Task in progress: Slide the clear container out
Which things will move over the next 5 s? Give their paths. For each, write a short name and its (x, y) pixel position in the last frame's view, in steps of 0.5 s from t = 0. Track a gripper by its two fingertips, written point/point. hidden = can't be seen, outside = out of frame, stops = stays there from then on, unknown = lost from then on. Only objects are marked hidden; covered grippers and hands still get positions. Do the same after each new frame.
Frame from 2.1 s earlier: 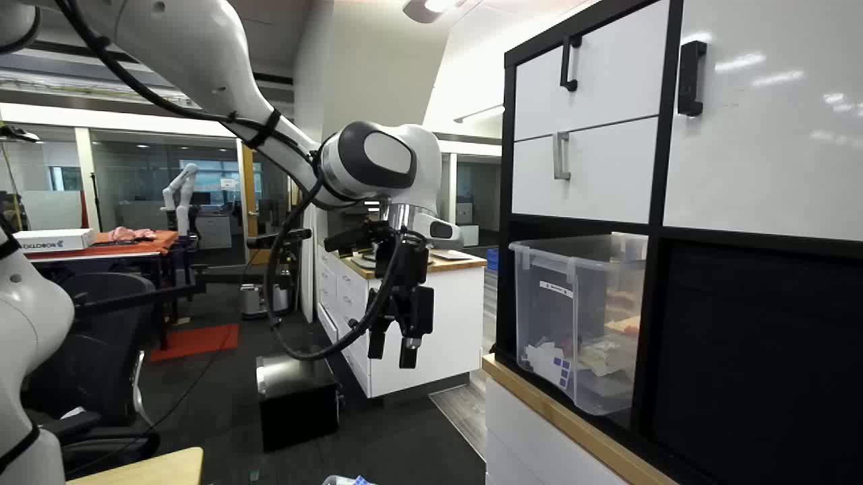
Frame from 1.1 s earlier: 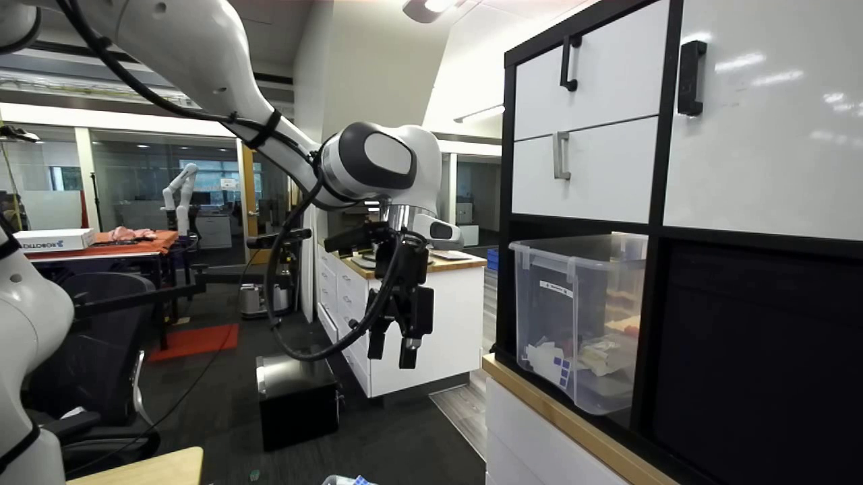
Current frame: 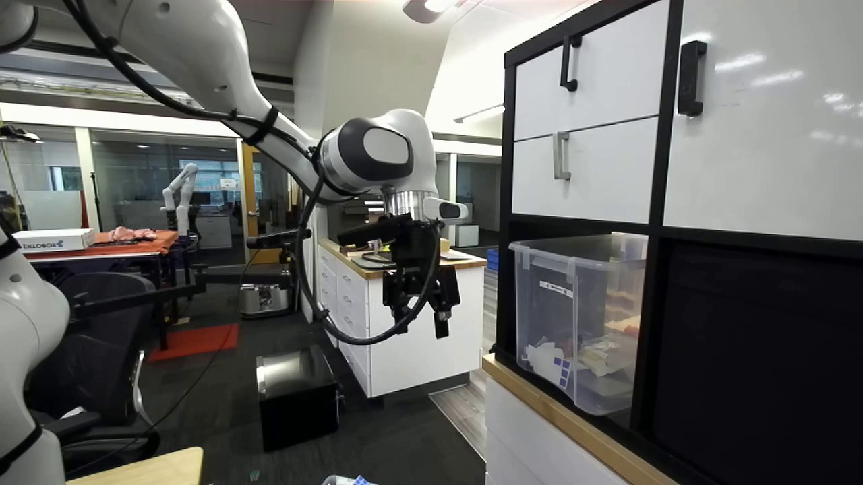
black robot gripper: (401, 333)/(442, 337) (421, 313)/(465, 312) (441, 294)/(488, 287) (444, 294)/(489, 287) (445, 292)/(491, 285) (453, 278)/(499, 270) (469, 268)/(516, 259) (485, 259)/(530, 248) (496, 257)/(538, 245) (504, 257)/(541, 244) (509, 257)/(543, 244)

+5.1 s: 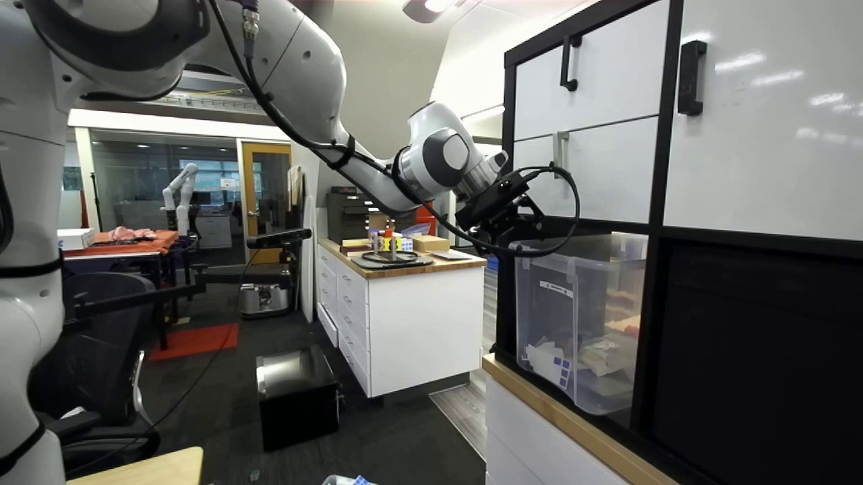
clear plastic container: (580, 321) (580, 321) (578, 320) (576, 319) (574, 319) (568, 323) (564, 326) stops
black robot gripper: (510, 257)/(543, 244) (513, 260)/(547, 246) (511, 261)/(536, 250) (506, 263)/(522, 255) (502, 264)/(508, 259) (492, 267)/(497, 263) (482, 266)/(489, 262) (464, 253)/(487, 248) (447, 240)/(486, 234) (433, 230)/(486, 224) (435, 236)/(494, 231)

